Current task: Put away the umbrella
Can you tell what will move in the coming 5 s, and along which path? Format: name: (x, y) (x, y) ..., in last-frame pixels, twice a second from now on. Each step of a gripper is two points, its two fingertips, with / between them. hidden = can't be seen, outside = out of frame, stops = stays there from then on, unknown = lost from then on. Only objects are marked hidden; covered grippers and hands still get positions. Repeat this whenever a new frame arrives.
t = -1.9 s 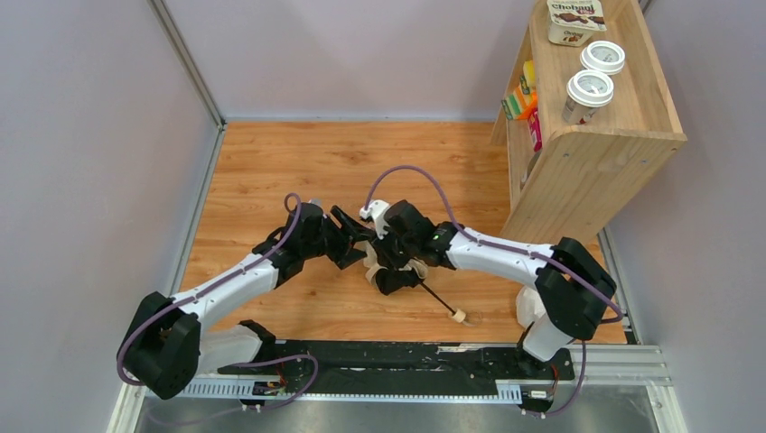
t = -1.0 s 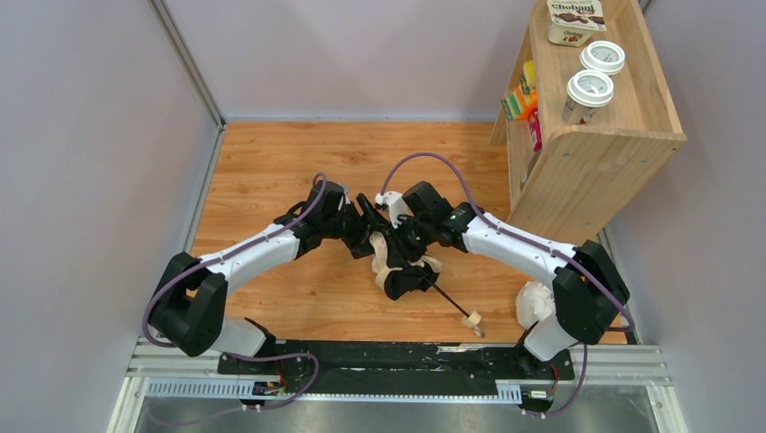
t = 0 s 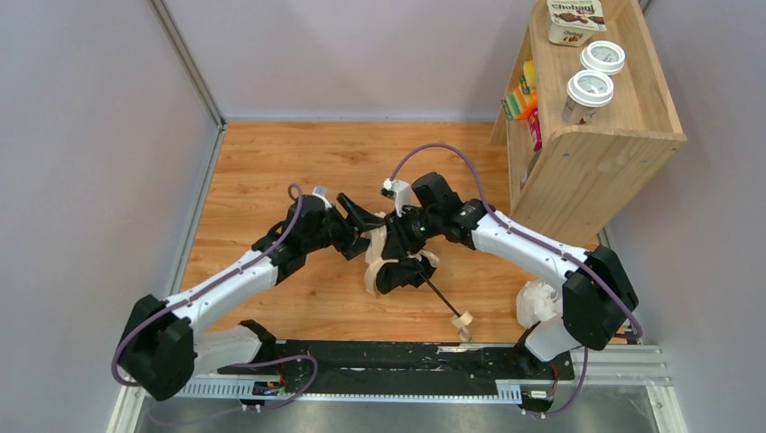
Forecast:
beige and black folding umbrella: (400, 264) (411, 267) (409, 265) (399, 260) (395, 254) (393, 247) (389, 245) (383, 245) (381, 245) (380, 257) (378, 272)
robot's left gripper: (374, 241)/(385, 221) (381, 254)/(395, 234) (383, 245)/(394, 229) (369, 240)/(382, 223) (355, 235)/(366, 225) (365, 219)/(375, 213) (361, 213)/(366, 211) (366, 205)/(374, 203) (375, 201)/(379, 201) (373, 213)/(376, 210) (361, 232)/(363, 221)
robot's right gripper: (382, 257)/(387, 252) (396, 265)/(401, 258) (392, 260)/(398, 254) (382, 255)/(388, 250) (386, 241)/(390, 238) (378, 242)/(380, 238) (373, 241)/(376, 237) (364, 243)/(368, 238) (361, 245)/(367, 239) (363, 258)/(371, 248) (356, 274)/(368, 252)

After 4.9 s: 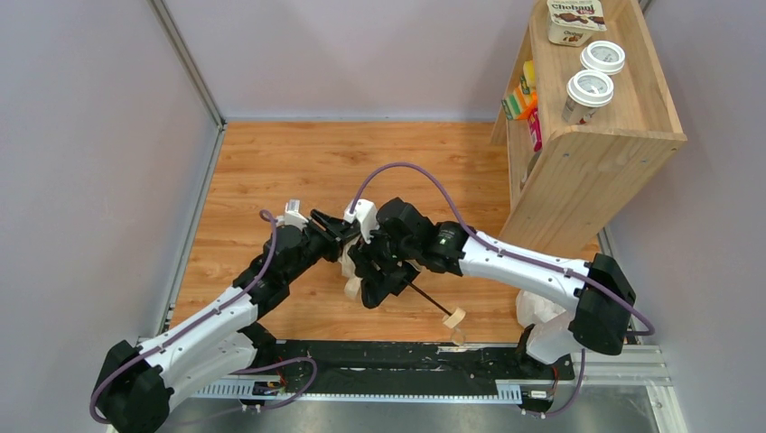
beige and black folding umbrella: (378, 272) (375, 276) (372, 277) (374, 273) (380, 263) (383, 256) (382, 233) (368, 192) (348, 165) (332, 149) (319, 137)
robot's left gripper: (362, 230)/(364, 221) (355, 241)/(357, 229) (351, 251)/(354, 239) (355, 247)/(358, 229) (368, 228)/(373, 213) (375, 214)/(377, 209) (365, 187)/(367, 185) (343, 148)/(344, 149) (312, 115)/(312, 116) (282, 85)/(281, 88) (267, 93)/(264, 98)
robot's right gripper: (357, 274)/(369, 252) (351, 278)/(365, 251) (352, 281)/(358, 265) (355, 274)/(360, 266) (359, 258)/(363, 254) (359, 251)/(364, 248) (362, 235)/(381, 221) (365, 186)/(392, 168) (419, 145)/(454, 146) (430, 175)/(454, 181) (450, 158)/(450, 158)

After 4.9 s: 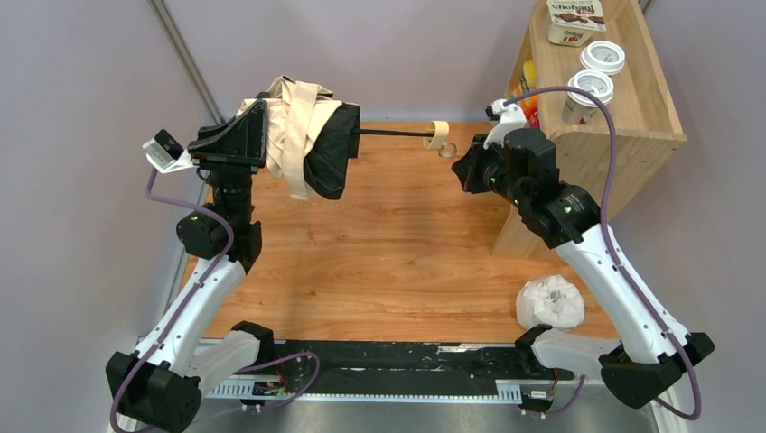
beige and black folding umbrella: (318, 136) (323, 140) (327, 143) (328, 139) (330, 138) (329, 124) (327, 115) (326, 108) (323, 106) (320, 110) (313, 115)
robot's left gripper: (262, 92)/(260, 97) (281, 92)/(278, 95) (297, 95)/(293, 97) (296, 92)/(292, 92) (295, 92)/(290, 92) (300, 83)/(298, 85) (287, 54)/(287, 60) (295, 56)/(295, 63) (287, 60)/(285, 62) (279, 65)/(275, 66) (272, 71)/(265, 72)
robot's right gripper: (454, 166)/(454, 166) (354, 163)/(354, 163) (379, 195)/(400, 185) (328, 217)/(335, 194) (332, 218)/(348, 209) (343, 208)/(348, 230) (322, 171)/(321, 193) (331, 151)/(326, 173) (319, 159)/(315, 183) (335, 198)/(338, 196) (305, 183)/(313, 169)

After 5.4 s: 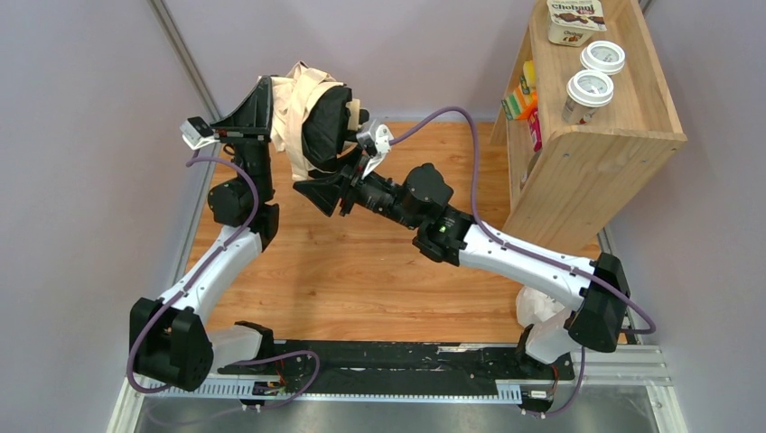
beige and black folding umbrella: (311, 117) (313, 114) (318, 112) (326, 169) (334, 226) (340, 275) (333, 279) (325, 268) (328, 247) (331, 246) (334, 252)
robot's left gripper: (271, 75)/(264, 75) (269, 76)/(262, 76) (273, 67)/(265, 67) (317, 127)/(309, 123) (338, 189)/(336, 182) (348, 238)/(351, 233) (342, 245)/(348, 240) (338, 234)/(346, 233) (339, 204)/(348, 204) (339, 204)/(347, 204) (343, 212)/(352, 211)
robot's right gripper: (295, 183)/(305, 170) (297, 163)/(297, 163) (308, 190)/(308, 190) (351, 155)/(351, 155) (365, 194)/(365, 193) (371, 247)/(371, 246) (353, 258)/(353, 258) (346, 257)/(346, 257) (351, 238)/(351, 238) stops

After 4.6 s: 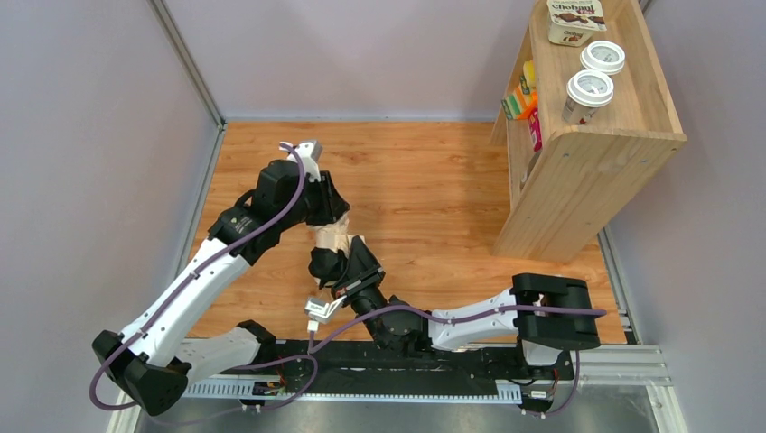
beige and black folding umbrella: (332, 249) (335, 253) (336, 254) (334, 256) (344, 262) (344, 253) (337, 220) (336, 195) (336, 198) (336, 199) (328, 211)
robot's left gripper: (338, 204)/(347, 204) (345, 213)/(354, 212) (355, 216)/(363, 217) (361, 224)/(370, 225) (373, 228)/(381, 228) (373, 224)/(379, 225) (347, 163)/(351, 162) (321, 141)/(321, 136) (321, 144)/(319, 140) stops
robot's right gripper: (354, 240)/(354, 240) (352, 241)/(352, 241) (350, 247)/(350, 247) (345, 249)/(345, 249) (333, 269)/(331, 263) (335, 244)/(356, 204) (408, 189)/(443, 185) (377, 194)/(390, 217) (357, 189)/(361, 226) (359, 186)/(360, 223) (344, 182)/(344, 186)

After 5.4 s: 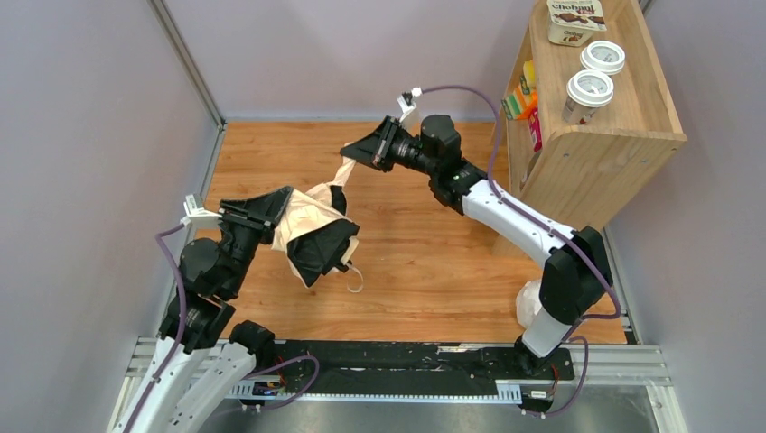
beige and black folding umbrella: (315, 233) (333, 211) (336, 190) (336, 171) (334, 154) (335, 142) (337, 134) (339, 128) stops
robot's left gripper: (291, 190)/(291, 185) (303, 179)/(304, 171) (306, 166)/(307, 159) (310, 144)/(309, 138) (309, 129)/(306, 124) (302, 109)/(299, 106) (297, 95)/(295, 95) (302, 88)/(301, 90) (302, 88)/(303, 91) stops
robot's right gripper: (344, 149)/(344, 149) (332, 159)/(332, 158) (324, 195)/(324, 195) (334, 209)/(334, 208) (345, 197)/(347, 191) (338, 195)/(345, 177) (346, 195)/(362, 166) (368, 217)/(391, 206) (381, 189)/(385, 224) (381, 173)/(379, 197) (375, 169)/(372, 191)

